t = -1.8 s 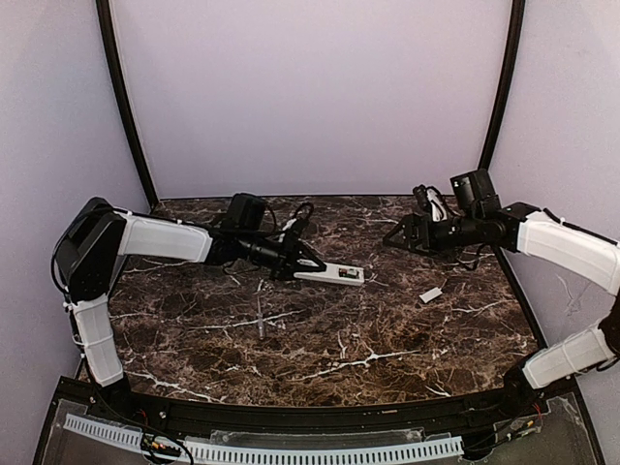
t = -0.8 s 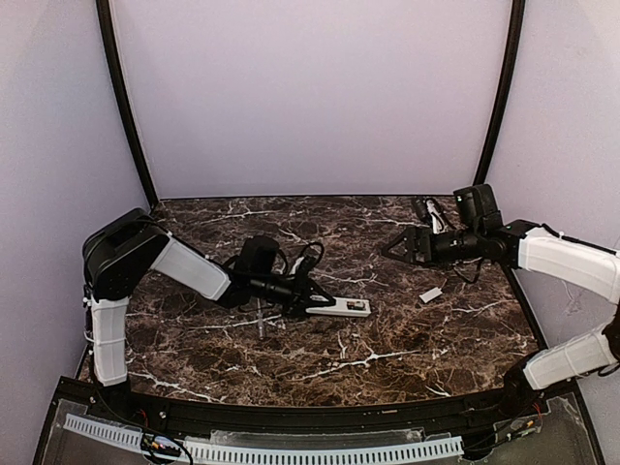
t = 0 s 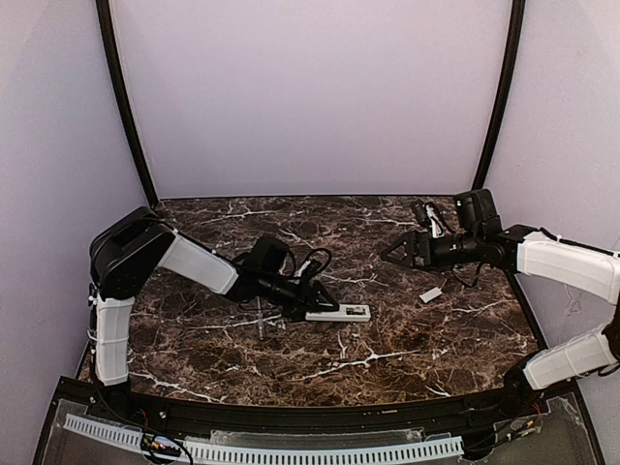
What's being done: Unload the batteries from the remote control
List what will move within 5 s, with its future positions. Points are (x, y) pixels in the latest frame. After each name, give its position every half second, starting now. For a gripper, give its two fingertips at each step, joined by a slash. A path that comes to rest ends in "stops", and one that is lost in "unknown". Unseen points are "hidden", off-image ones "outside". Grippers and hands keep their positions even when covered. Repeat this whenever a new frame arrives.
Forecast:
clear-handled screwdriver: (261, 319) (261, 319) (261, 319) (261, 319) (261, 319) (261, 319) (258, 318) (264, 307) (281, 278) (303, 247) (313, 230)
robot's left gripper: (325, 316)/(337, 308) (307, 308)/(327, 306) (280, 307)/(303, 309) (252, 304)/(274, 308) (253, 298)/(267, 301) (252, 303)/(263, 305) (259, 303)/(261, 303) (268, 296)/(269, 296) (287, 256)/(288, 256) (306, 227)/(308, 227) (316, 207)/(317, 206)
robot's right gripper: (382, 256)/(403, 262) (385, 256)/(406, 262) (385, 257)/(407, 263) (386, 260)/(408, 266) (390, 266)/(411, 272) (390, 267)/(411, 273) (390, 267)/(412, 273) (387, 263)/(407, 269) (365, 266)/(377, 258) (358, 257)/(366, 248) (329, 250)/(336, 248)

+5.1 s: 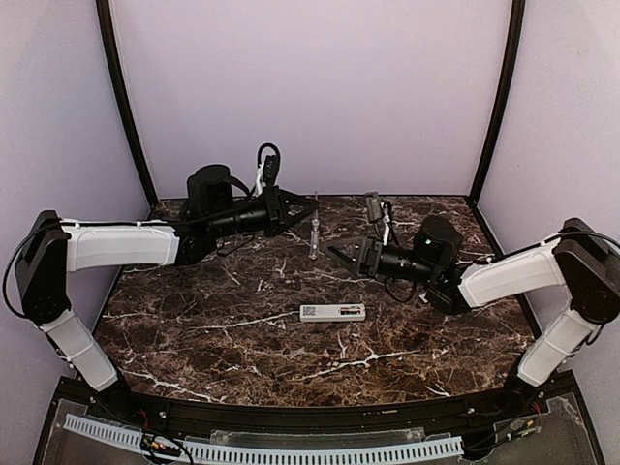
clear-handled screwdriver: (315, 227) (312, 232) (311, 239) (324, 250) (333, 276) (335, 273) (336, 271) (337, 274) (337, 274) (335, 275) (334, 258)
robot's left gripper: (316, 206)/(317, 206) (314, 212)/(314, 211) (304, 223)/(309, 217) (284, 249)/(291, 251) (308, 251)/(311, 252) (322, 265)/(324, 265) (327, 267)/(329, 267) (332, 267)/(334, 266) (332, 269)/(333, 269) (328, 272)/(329, 271) (324, 249)/(325, 249)
robot's right gripper: (321, 247)/(326, 245) (304, 246)/(305, 246) (302, 257)/(304, 256) (325, 277)/(327, 275) (337, 298)/(339, 295) (339, 293)/(341, 290) (342, 289)/(343, 285) (341, 293)/(343, 290) (342, 293)/(344, 289) (334, 291)/(355, 271) (350, 260)/(369, 252)

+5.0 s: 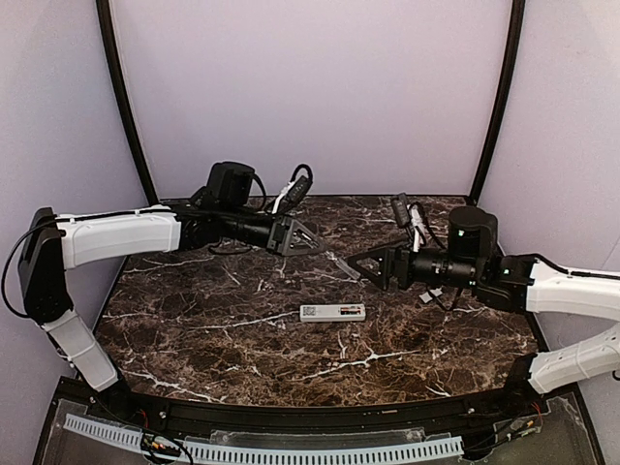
clear-handled screwdriver: (334, 258) (337, 234) (338, 225) (338, 223) (339, 223) (340, 224) (338, 224) (337, 224) (338, 227) (347, 236) (366, 243)
robot's left gripper: (324, 249)/(325, 249) (329, 227)/(329, 226) (330, 219)/(330, 219) (330, 217)/(330, 217) (330, 216)/(330, 216) (330, 218)/(330, 217) (328, 219)/(328, 218) (326, 217)/(326, 217) (325, 218)/(325, 218) (302, 226)/(312, 232) (250, 225)/(279, 237)
robot's right gripper: (350, 260)/(369, 252) (362, 241)/(373, 239) (354, 241)/(360, 241) (352, 230)/(355, 230) (347, 228)/(350, 227) (344, 228)/(346, 228) (342, 227)/(343, 227) (339, 227)/(340, 227) (338, 229)/(338, 229) (348, 234)/(348, 234) (363, 243)/(365, 242)

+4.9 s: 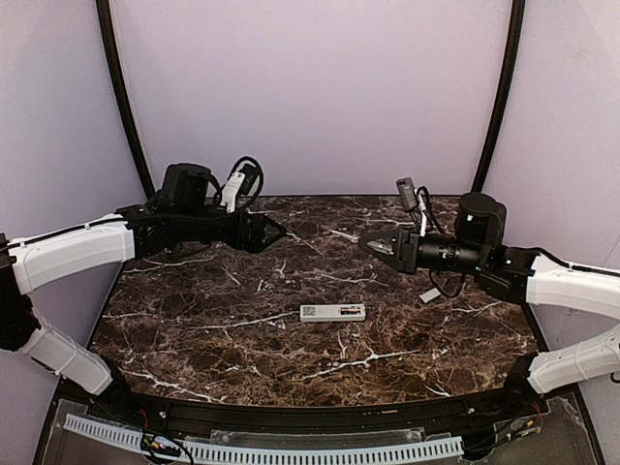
white remote control: (332, 313) (332, 313) (332, 313) (332, 313) (332, 313) (332, 313) (332, 310) (327, 291) (317, 272) (299, 254) (302, 250)
clear-handled screwdriver: (362, 242) (380, 246) (389, 256) (389, 258) (388, 260) (387, 261) (388, 262) (390, 256) (392, 244) (390, 228) (381, 233)
small green and black battery: (350, 312) (350, 312) (350, 312) (350, 312) (350, 312) (350, 312) (349, 309) (344, 289) (334, 269) (313, 248) (315, 245)
robot's left gripper: (258, 221)/(285, 232) (247, 240)/(273, 261) (276, 274)/(286, 306) (304, 288)/(309, 321) (312, 298)/(315, 328) (320, 301)/(322, 327) (325, 309)/(325, 320) (320, 301)/(321, 313) (307, 274)/(310, 289) (283, 250)/(289, 265) (284, 247)/(290, 262)
robot's right gripper: (360, 242)/(361, 241) (378, 246)/(380, 245) (386, 256)/(389, 255) (388, 258)/(391, 257) (387, 261)/(389, 260) (387, 262)/(390, 261) (386, 264)/(389, 262) (388, 261)/(391, 259) (394, 241)/(397, 239) (388, 228)/(391, 227) (378, 233)/(380, 231)

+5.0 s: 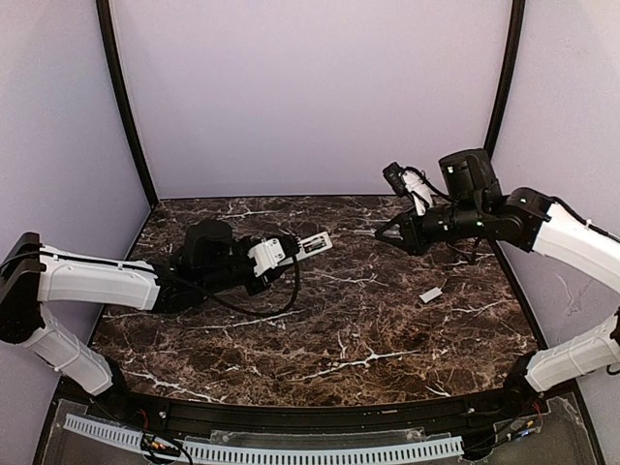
white remote control: (302, 250) (304, 262) (304, 263) (304, 263) (304, 263) (303, 262) (301, 263) (299, 265) (298, 266) (295, 270) (294, 274)
clear-handled screwdriver: (380, 233) (366, 248) (358, 255) (352, 259) (352, 259) (350, 258) (348, 259) (346, 262) (347, 266) (346, 272) (348, 275)
small green and black battery: (315, 245) (318, 259) (318, 259) (318, 260) (317, 260) (316, 259) (315, 260) (313, 262) (311, 263) (308, 267) (308, 272)
robot's left gripper: (284, 248)/(291, 264) (287, 259)/(292, 275) (287, 259)/(292, 276) (287, 258)/(292, 274) (286, 258)/(291, 274) (286, 258)/(291, 274) (285, 258)/(290, 274) (283, 260)/(288, 276) (283, 263)/(288, 279) (280, 266)/(285, 282) (280, 271)/(285, 287)
robot's right gripper: (376, 235)/(379, 233) (363, 249)/(366, 247) (358, 259)/(361, 257) (353, 261)/(356, 259) (353, 260)/(357, 258) (352, 259)/(356, 257) (347, 260)/(351, 258) (345, 264)/(349, 263) (346, 269)/(350, 269) (345, 274)/(348, 274) (346, 278)/(349, 278)

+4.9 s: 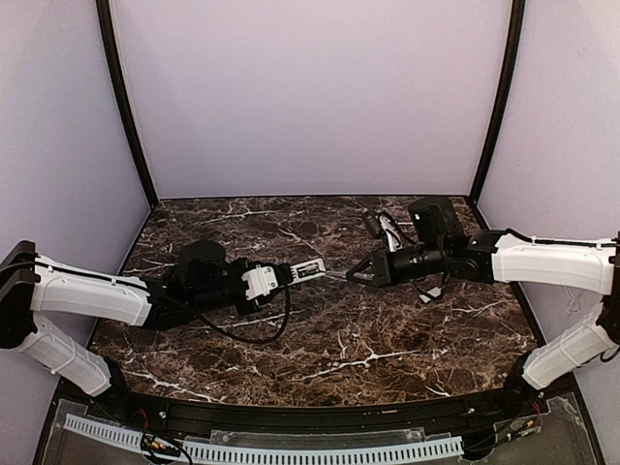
white remote control: (294, 274) (294, 278) (293, 285) (291, 293) (290, 303) (297, 303) (303, 298) (303, 298) (311, 295) (315, 290) (317, 282)
clear-handled screwdriver: (348, 275) (349, 278) (349, 284) (347, 291) (341, 297) (335, 297) (332, 295) (332, 295) (341, 289) (359, 279) (372, 265)
small green and black battery: (308, 271) (308, 275) (307, 282) (305, 291) (305, 302) (319, 352) (329, 394) stops
robot's left gripper: (280, 270)/(285, 287) (279, 274)/(284, 290) (279, 280)/(283, 297) (277, 287)/(280, 304) (279, 295)/(281, 311) (297, 293)/(299, 310) (298, 292)/(300, 309) (298, 292)/(300, 309) (299, 290)/(301, 307) (300, 284)/(302, 301) (302, 276)/(305, 293)
robot's right gripper: (346, 277)/(349, 277) (347, 280)/(349, 280) (348, 285)/(349, 285) (344, 293)/(346, 293) (344, 300)/(345, 300) (331, 300)/(331, 300) (331, 301)/(331, 300) (331, 300)/(331, 300) (340, 290)/(340, 290) (357, 286)/(358, 285) (372, 267)/(375, 266)

